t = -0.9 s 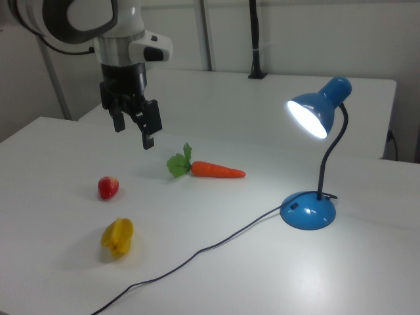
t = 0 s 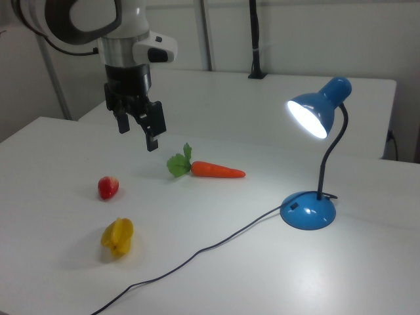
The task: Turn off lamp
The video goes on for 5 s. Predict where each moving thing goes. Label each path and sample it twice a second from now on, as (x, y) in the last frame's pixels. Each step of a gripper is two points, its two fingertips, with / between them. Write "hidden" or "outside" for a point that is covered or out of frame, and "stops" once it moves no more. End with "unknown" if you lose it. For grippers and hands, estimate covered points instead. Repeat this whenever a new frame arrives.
gripper: (156, 149)/(131, 134) (155, 148)/(130, 133) (173, 152)/(148, 137) (198, 157)/(177, 146) (190, 153)/(190, 153) (203, 157)/(203, 157) (203, 158)/(202, 158) (205, 164)/(205, 164) (245, 175)/(245, 175) (261, 189)/(261, 189) (295, 208)/(295, 208)

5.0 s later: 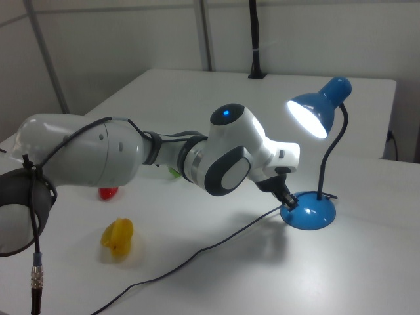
gripper: (296, 208)/(295, 208) (302, 205)/(302, 205) (304, 201)/(303, 201) (302, 200)/(301, 200) (301, 201)/(301, 201) (300, 202)/(300, 202) (296, 207)/(296, 207) (292, 212)/(292, 212) (275, 202)/(275, 202) (210, 180)/(206, 177) (154, 163)/(129, 154)

